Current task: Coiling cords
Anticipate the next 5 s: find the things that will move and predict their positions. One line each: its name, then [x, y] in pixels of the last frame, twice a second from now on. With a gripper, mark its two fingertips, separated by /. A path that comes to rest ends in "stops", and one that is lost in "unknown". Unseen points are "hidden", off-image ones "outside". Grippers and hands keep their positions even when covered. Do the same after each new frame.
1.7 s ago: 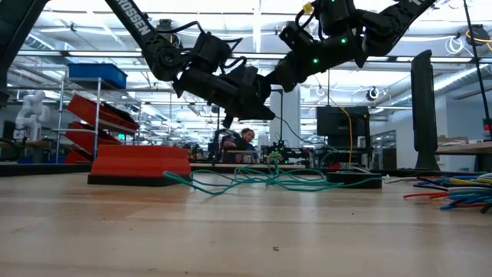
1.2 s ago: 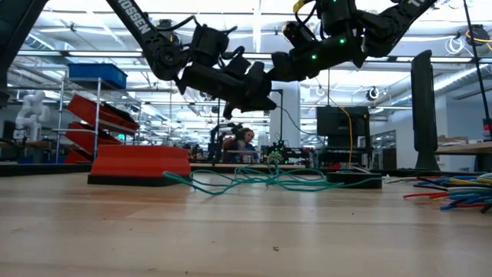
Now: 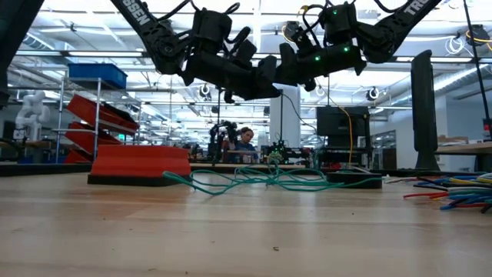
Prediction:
black ring spool: [257, 80] [259, 83] [252, 82] [254, 87] [256, 89] [257, 81] [259, 62] [261, 43] [260, 37] stops
robot's left gripper: [279, 94]/[279, 94] [275, 105]/[275, 105] [268, 113]/[268, 113] [264, 119]/[266, 119] [263, 119]/[268, 118] [267, 116]/[271, 115] [239, 112]/[242, 109] [262, 75]/[264, 71] [281, 76]/[282, 71] [283, 75]/[285, 69] [291, 76]/[293, 70]
robot's right gripper: [264, 79]/[264, 79] [263, 74]/[263, 74] [262, 75]/[262, 75] [264, 83]/[264, 83] [266, 86]/[266, 86] [268, 76]/[268, 76] [273, 55]/[273, 55] [272, 40]/[272, 40] [270, 36]/[270, 36] [270, 36]/[270, 36] [268, 32]/[268, 32]

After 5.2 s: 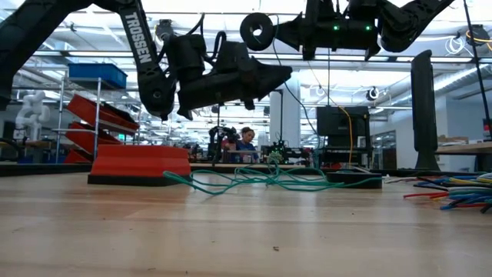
black ring spool: [257, 32] [256, 32] [255, 32] [255, 32] [263, 62] [273, 99] [279, 108] [281, 112] [276, 105] [291, 122] [296, 122]
green cord: [277, 162] [277, 162] [275, 162] [274, 163] [273, 167] [273, 172] stops
robot's left gripper: [291, 75]/[292, 70] [288, 76]/[288, 73] [285, 78]/[285, 78] [280, 92]/[280, 92] [274, 109]/[274, 109] [270, 120]/[270, 120] [266, 125]/[266, 125] [263, 141]/[263, 141] [260, 149]/[260, 149] [260, 146]/[260, 146] [272, 115]/[272, 115]
robot's right gripper: [268, 30]/[268, 30] [267, 31]/[267, 31] [267, 31]/[267, 31] [266, 31]/[266, 31] [267, 52]/[267, 52] [280, 90]/[280, 90] [293, 108]/[293, 108] [286, 100]/[286, 100] [282, 95]/[282, 95] [296, 111]/[296, 111] [302, 112]/[302, 112]

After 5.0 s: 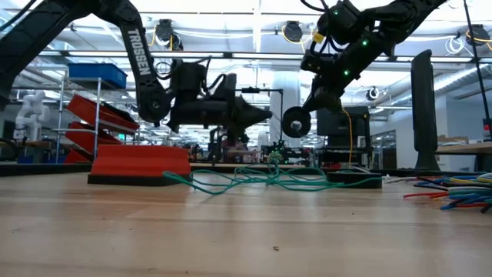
black ring spool: [296, 122] [281, 109] [274, 102] [268, 94] [262, 86] [259, 74] [261, 69] [263, 62] [269, 49] [279, 29] [289, 15]
green cord: [273, 174] [275, 172] [275, 171] [275, 170] [274, 170] [273, 168] [269, 167] [266, 166] [266, 163] [268, 160] [269, 156]
flat black spool: [354, 180] [354, 180] [354, 180] [354, 180] [354, 180] [352, 180] [343, 179] [334, 178] stops
robot's left gripper: [272, 115]/[272, 115] [285, 98]/[285, 98] [286, 95]/[286, 95] [288, 104]/[290, 101] [291, 106]/[293, 103] [282, 125]/[284, 123] [278, 129]/[280, 128] [275, 125]/[277, 123] [277, 130]/[279, 128] [271, 151]/[270, 148] [283, 102]/[282, 99]
robot's right gripper: [302, 112]/[302, 112] [289, 101]/[289, 101] [281, 99]/[281, 99] [273, 89]/[273, 89] [268, 82]/[268, 82] [272, 69]/[272, 69] [272, 68]/[272, 68] [276, 62]/[276, 62] [281, 49]/[281, 49] [291, 31]/[291, 31] [301, 15]/[301, 15]

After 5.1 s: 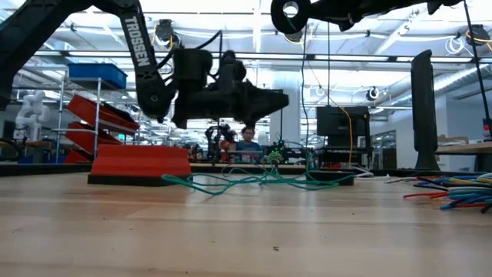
black ring spool: [291, 12] [292, 6] [292, 6] [292, 5] [292, 4] [297, 21] [305, 50] [314, 72] [321, 88] [325, 107] [307, 105]
green cord: [270, 155] [271, 152] [271, 152] [271, 152] [271, 152] [268, 158] [265, 162] [264, 165] stops
robot's left gripper: [290, 102]/[289, 99] [308, 99]/[309, 97] [308, 105]/[309, 101] [313, 100]/[314, 97] [312, 102]/[312, 102] [297, 113]/[297, 113] [288, 112]/[288, 112] [273, 123]/[273, 123] [278, 115]/[278, 115] [285, 107]/[285, 107] [298, 91]/[298, 91]
robot's right gripper: [302, 12]/[302, 12] [305, 5]/[305, 5] [305, 4]/[305, 4] [304, 3]/[304, 3] [305, 2]/[305, 2] [308, 20]/[308, 20] [322, 60]/[322, 60] [321, 58]/[321, 58] [331, 81]/[331, 81] [332, 96]/[332, 96] [316, 96]/[316, 96]

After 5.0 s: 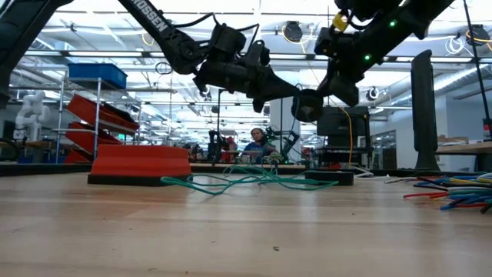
black ring spool: [307, 105] [297, 98] [286, 80] [277, 68] [270, 47] [281, 27] [289, 18] [290, 16] stops
green cord: [264, 168] [264, 168] [264, 166] [263, 165] [260, 163] [260, 160] [261, 159] [264, 158] stops
robot's left gripper: [298, 91]/[298, 91] [302, 91]/[302, 91] [304, 88]/[305, 87] [294, 82]/[294, 81] [289, 85]/[290, 80] [287, 87]/[287, 81] [287, 79]/[286, 73] [293, 97]/[293, 97] [284, 86]/[278, 78] [309, 68]/[299, 56] [317, 74]/[310, 64]
robot's right gripper: [316, 96]/[316, 96] [307, 90]/[307, 90] [296, 74]/[296, 74] [289, 66]/[289, 66] [282, 48]/[282, 48] [292, 26]/[292, 26] [303, 19]/[303, 19] [302, 17]/[302, 17] [301, 20]/[301, 20] [300, 17]/[300, 17] [300, 15]/[300, 15]

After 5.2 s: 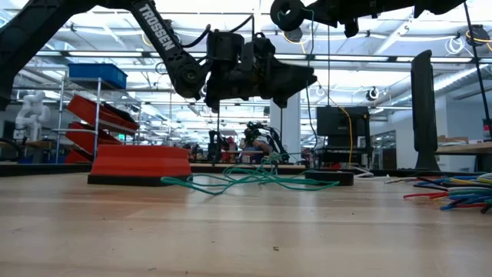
black ring spool: [288, 13] [288, 27] [296, 55] [301, 89] [302, 101] [291, 94] [286, 86] [286, 75] [292, 69] [292, 76] [291, 78]
green cord: [265, 158] [264, 161] [261, 165] stops
robot's left gripper: [317, 79]/[313, 72] [301, 97]/[301, 96] [280, 109]/[280, 109] [272, 103]/[272, 103] [283, 97]/[283, 97] [296, 91]/[296, 91] [301, 85]/[302, 82] [308, 85]/[309, 82] [310, 81]/[312, 79] [311, 78]/[313, 75] [309, 92]/[310, 90]
robot's right gripper: [300, 14]/[300, 14] [300, 27]/[300, 27] [307, 51]/[307, 51] [312, 82]/[312, 82] [311, 93]/[311, 93] [303, 88]/[303, 88] [295, 82]/[295, 82] [294, 76]/[294, 76] [294, 72]/[294, 72] [303, 77]/[303, 77] [300, 71]/[300, 71]

